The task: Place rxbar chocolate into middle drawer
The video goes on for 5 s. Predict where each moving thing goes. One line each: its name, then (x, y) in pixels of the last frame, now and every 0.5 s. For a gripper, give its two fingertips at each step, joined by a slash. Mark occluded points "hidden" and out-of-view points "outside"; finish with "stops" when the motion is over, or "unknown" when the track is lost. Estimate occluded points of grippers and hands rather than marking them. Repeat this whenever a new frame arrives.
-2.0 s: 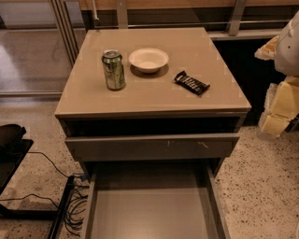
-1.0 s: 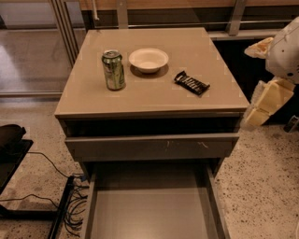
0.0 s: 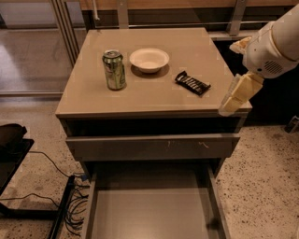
robot gripper: (223, 113)/(230, 47) (210, 110)/(223, 53) (200, 108)/(217, 59) (194, 102)/(212, 62) (190, 99)/(208, 65) (186, 99)/(205, 69) (185, 98)/(202, 71) (185, 95)/(197, 76) (185, 92)/(193, 81) stops

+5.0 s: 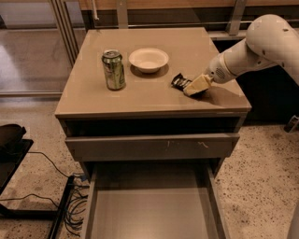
black chocolate rxbar: (189, 86) (195, 91) (203, 98) (208, 112) (207, 138) (203, 141) (190, 152) (176, 172) (170, 183) (174, 179) (170, 179)
robot gripper: (185, 92)/(191, 82) (192, 98)/(198, 87) (200, 105)/(206, 94) (205, 120)/(210, 107) (204, 145)/(211, 129) (200, 149)/(207, 133) (187, 159)/(195, 143) (173, 181)/(180, 164) (166, 193)/(172, 175) (169, 186)/(176, 171) (166, 187)/(173, 171)

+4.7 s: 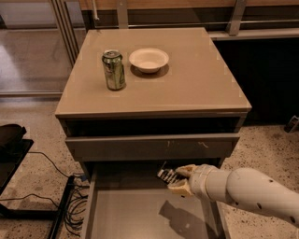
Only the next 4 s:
black chocolate rxbar: (173, 179) (168, 179) (168, 184) (169, 191) (170, 195) (168, 199) stops
robot gripper: (169, 186)/(176, 170) (164, 188)/(171, 172) (164, 194)/(170, 177) (166, 200)/(170, 184) (167, 203)/(170, 188) (166, 206)/(169, 191) (165, 209)/(168, 194) (164, 208)/(167, 192) (164, 208)/(168, 186)

